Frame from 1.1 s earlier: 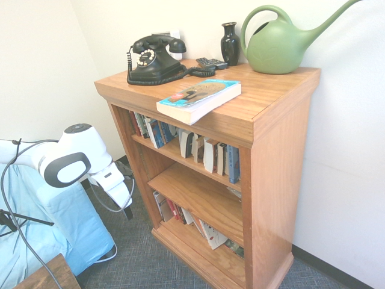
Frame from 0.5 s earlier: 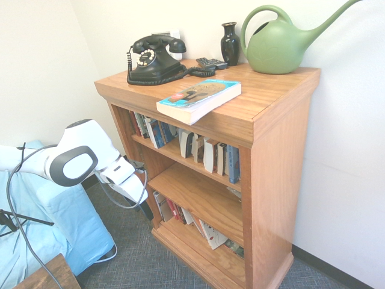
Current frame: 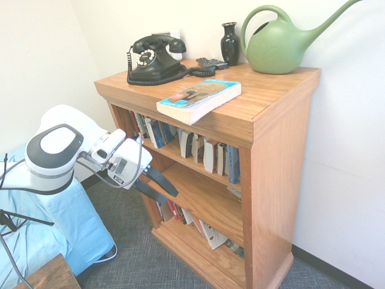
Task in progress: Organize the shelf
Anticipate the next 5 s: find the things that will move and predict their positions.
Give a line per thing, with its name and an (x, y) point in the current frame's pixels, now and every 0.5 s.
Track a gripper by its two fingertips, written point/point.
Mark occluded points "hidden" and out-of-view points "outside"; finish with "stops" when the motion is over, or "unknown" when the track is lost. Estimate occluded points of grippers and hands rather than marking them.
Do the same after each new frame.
blue and gold paperback book: (199, 98) (199, 98) (199, 98) (199, 98) (199, 98) (200, 98) (201, 97) (179, 112) (151, 132) (130, 150) (129, 160)
gripper: (175, 191)/(165, 198) (169, 123)/(170, 147) (165, 102)/(169, 129) (178, 93)/(181, 119) (187, 93)/(189, 119) (190, 94)/(192, 113) (193, 99)/(194, 108) (187, 102)/(188, 107) (144, 118)/(144, 121) (119, 163)/(119, 163) (122, 172)/(121, 171)

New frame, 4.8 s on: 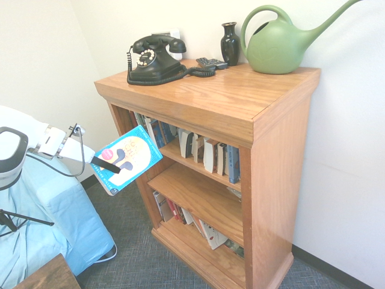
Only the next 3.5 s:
blue and gold paperback book: (125, 160) (135, 161) (141, 156) (148, 150) (154, 144) (159, 140) (161, 137) (162, 136)
gripper: (118, 169)/(116, 169) (128, 170)/(126, 169) (139, 161)/(137, 161) (147, 156)/(145, 156) (151, 151)/(148, 151) (157, 145)/(155, 145) (161, 141)/(159, 141) (161, 141)/(159, 141)

